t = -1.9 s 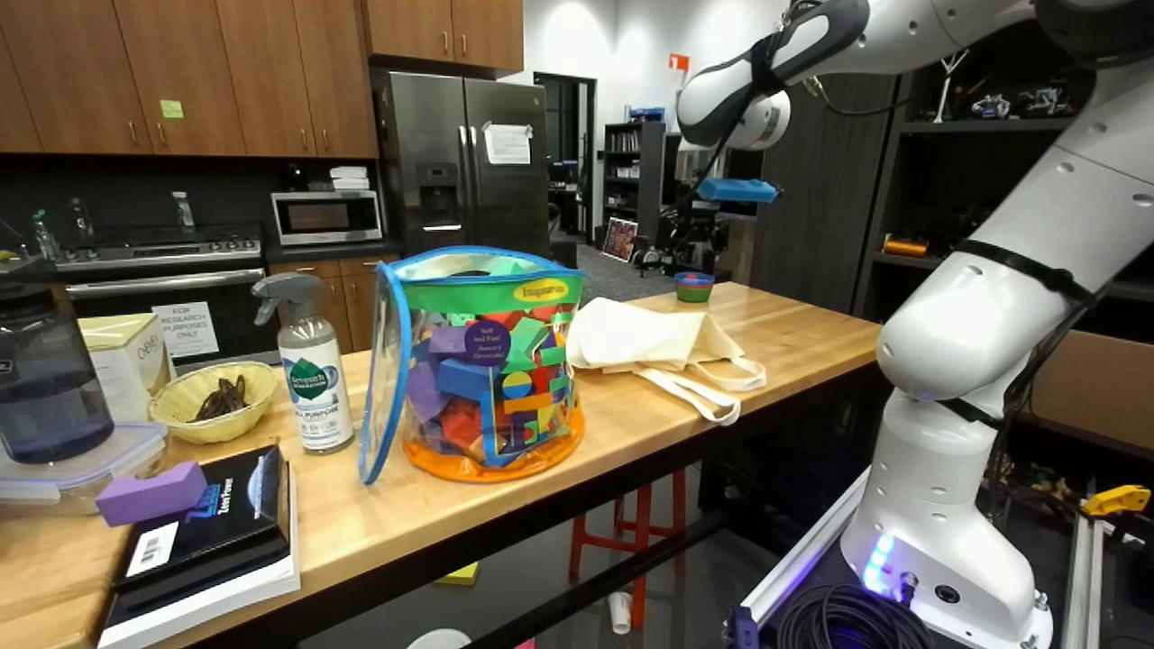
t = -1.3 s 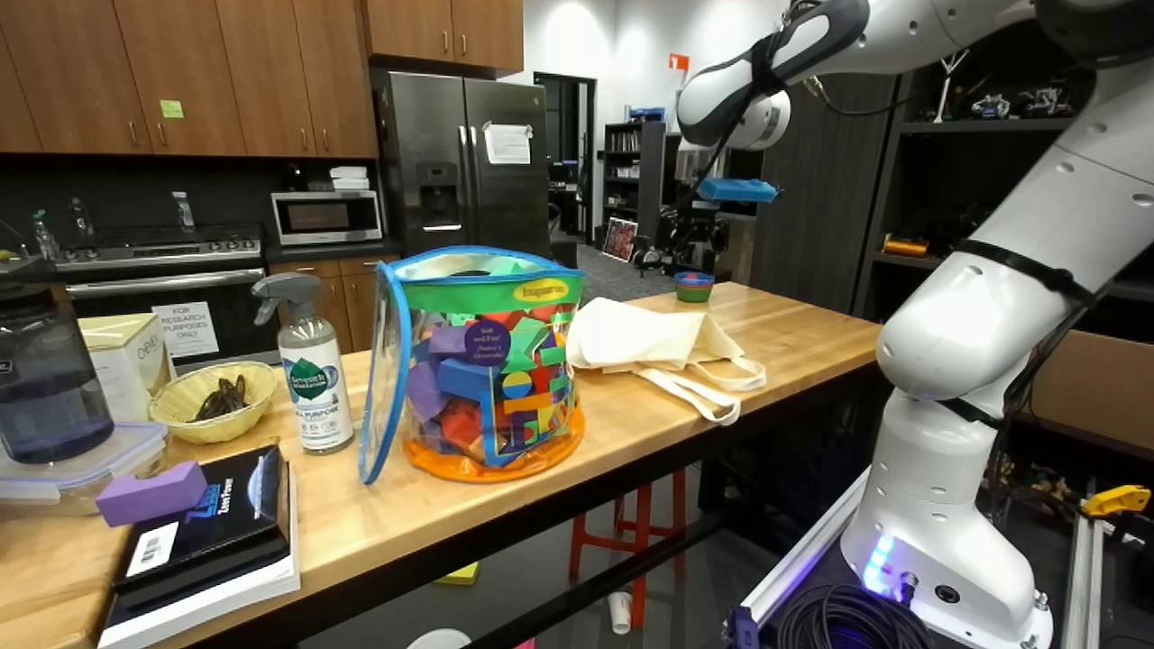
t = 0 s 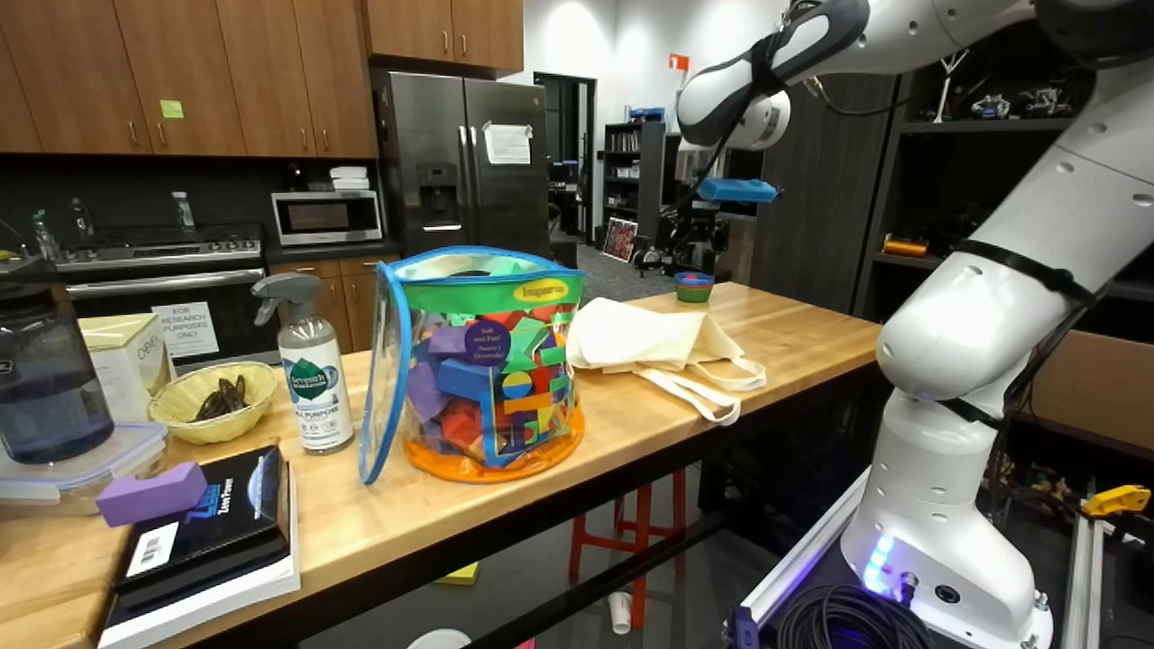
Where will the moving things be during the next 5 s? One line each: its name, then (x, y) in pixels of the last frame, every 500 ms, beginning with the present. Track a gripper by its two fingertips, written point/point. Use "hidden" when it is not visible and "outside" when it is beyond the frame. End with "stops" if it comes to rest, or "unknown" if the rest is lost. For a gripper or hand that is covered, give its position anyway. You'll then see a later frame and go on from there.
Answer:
gripper: (706, 276)/(670, 279) (697, 270)/(662, 274) (667, 254)/(634, 265) (663, 292)/(633, 306) (657, 327)/(633, 344) (658, 340)/(647, 363) (649, 338)/(647, 366) (642, 336)/(641, 368) (647, 347)/(644, 366) (645, 337)/(644, 338) (649, 317)/(648, 317)

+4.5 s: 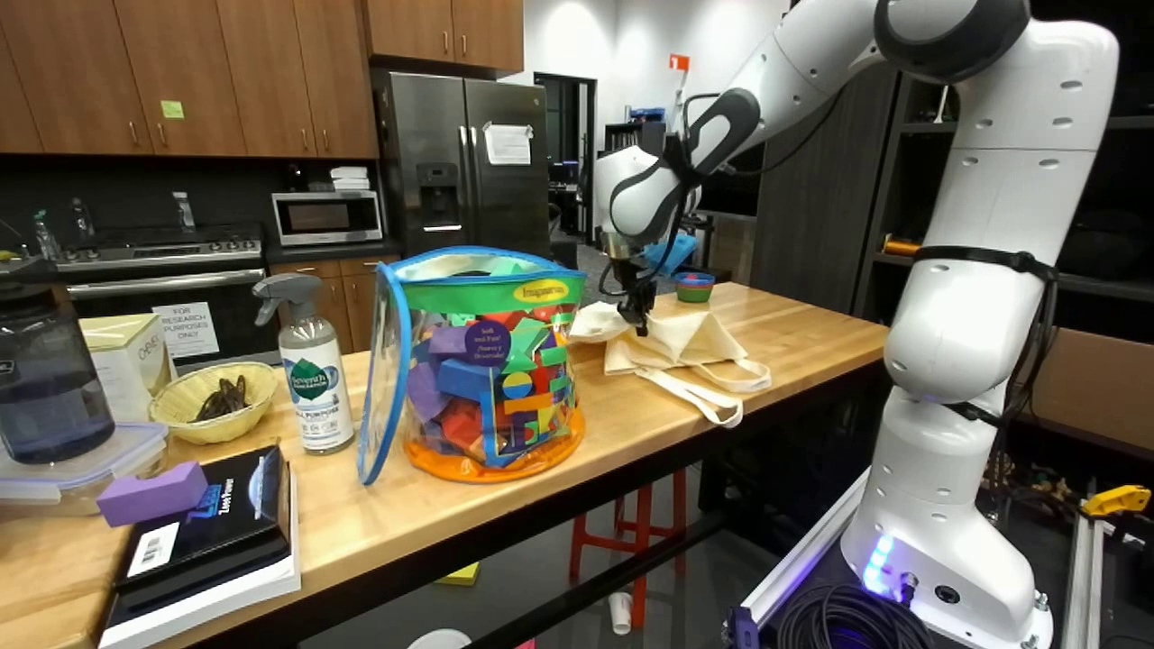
cream canvas tote bag: (665, 344) (670, 339) (682, 335) (715, 336) (752, 342) (773, 342) (763, 331) (730, 326) (694, 329) (659, 333) (618, 328)
gripper: (644, 335)/(643, 336) (649, 316)/(648, 316) (664, 301)/(663, 302) (707, 308)/(705, 308) (750, 319)/(748, 319) (777, 320)/(775, 320) (763, 303)/(761, 303) (699, 284)/(698, 284) (659, 296)/(658, 296) (623, 301)/(621, 302) (572, 288)/(571, 289)

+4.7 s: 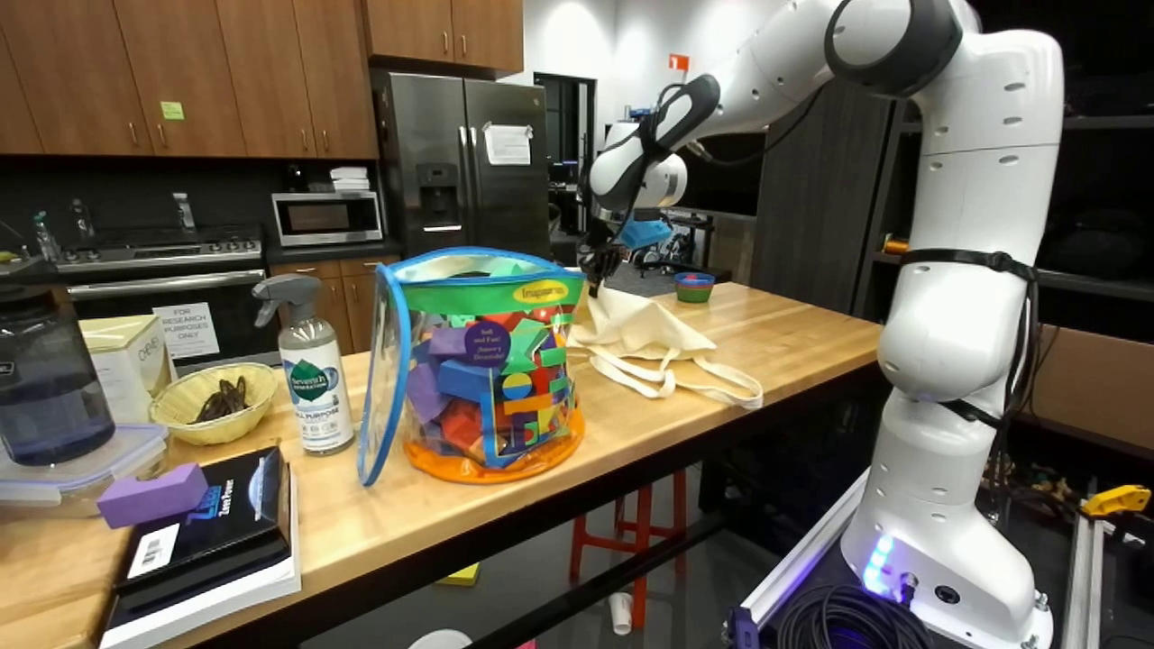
cream canvas tote bag: (635, 334) (603, 323) (590, 303) (580, 279) (543, 237) (519, 189) (484, 159) (453, 147) (470, 185) (483, 241) (480, 248)
gripper: (595, 296)/(594, 296) (568, 280)/(567, 281) (575, 246)/(573, 247) (564, 206)/(563, 206) (529, 162)/(527, 163) (515, 112)/(514, 113) (478, 66)/(477, 66) (437, 56)/(435, 57) (465, 116)/(462, 116) (496, 236)/(494, 236) (515, 318)/(513, 318)

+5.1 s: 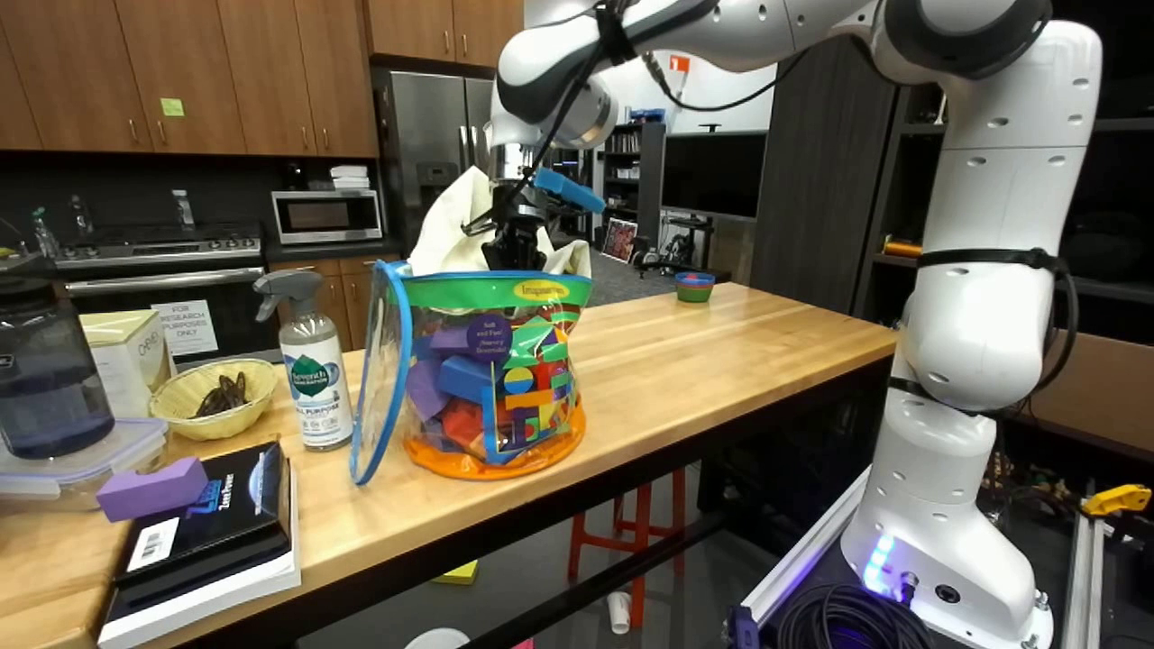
cream canvas tote bag: (480, 249) (490, 245) (501, 240) (528, 245) (584, 236) (608, 283) (620, 321) (638, 340) (657, 347) (688, 347) (725, 342)
clear zip bag of toy blocks: (480, 366) (486, 364) (505, 357) stops
gripper: (515, 317)/(514, 317) (529, 318)/(528, 318) (558, 297)/(556, 297) (579, 234)/(577, 234) (613, 200)/(611, 201) (648, 237)/(646, 238) (639, 333)/(638, 333) (664, 382)/(662, 382) (706, 388)/(704, 388) (741, 385)/(739, 385) (787, 379)/(784, 379)

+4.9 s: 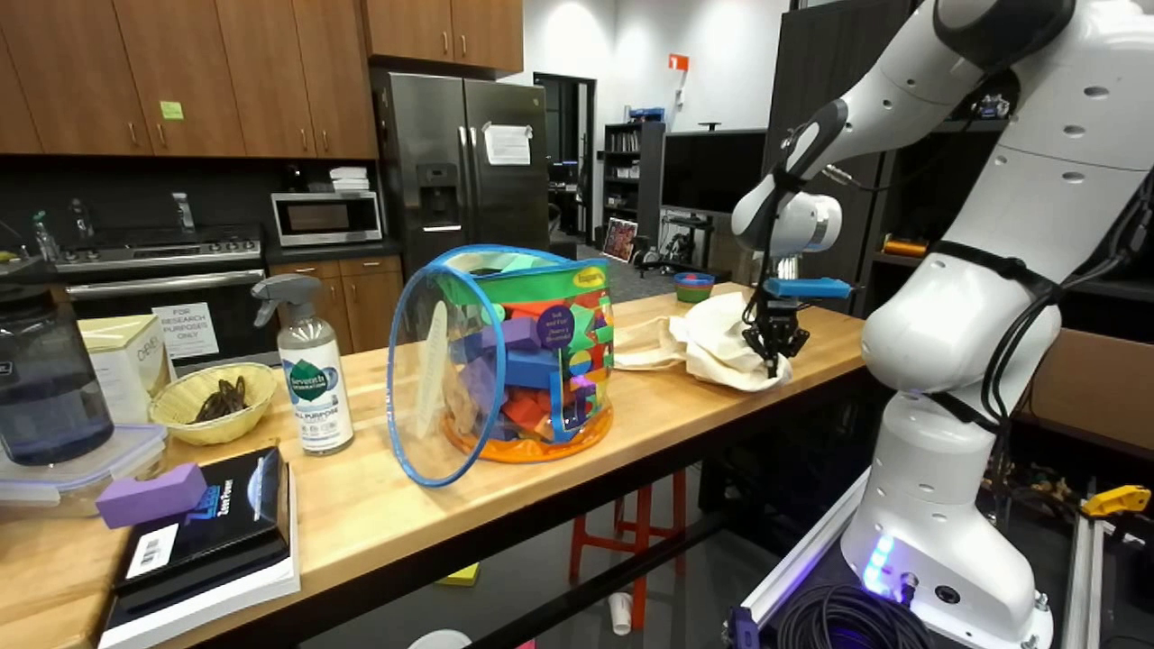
cream canvas tote bag: (718, 344) (744, 334) (728, 321) (709, 316) (691, 310) (676, 305) (642, 305) (605, 306) (604, 314) (622, 336) (665, 337)
gripper: (776, 381)/(774, 381) (809, 369)/(806, 369) (790, 336)/(788, 336) (750, 315)/(748, 315) (720, 302)/(719, 303) (679, 291)/(678, 292) (625, 283)/(624, 283) (583, 284)/(581, 284) (598, 312)/(597, 312) (658, 357)/(657, 358) (717, 356)/(716, 357)

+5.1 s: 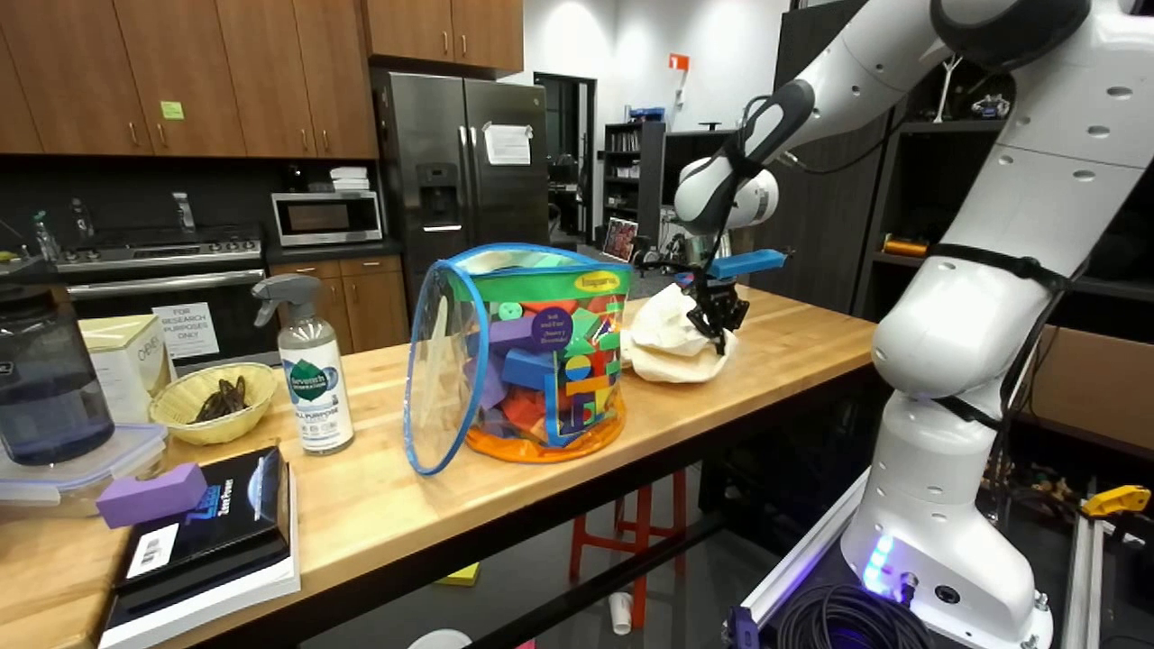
cream canvas tote bag: (671, 337) (715, 337) (748, 341) (725, 328) (702, 316) (681, 307) (656, 301) (635, 301) (591, 303) (574, 306) (595, 312)
gripper: (725, 355)/(723, 356) (769, 352)/(767, 353) (816, 359)/(813, 359) (790, 334)/(788, 335) (712, 302)/(710, 303) (666, 287)/(665, 288) (639, 272)/(637, 273) (616, 274)/(615, 274) (569, 276)/(568, 277) (558, 281)/(557, 282) (611, 291)/(610, 291)

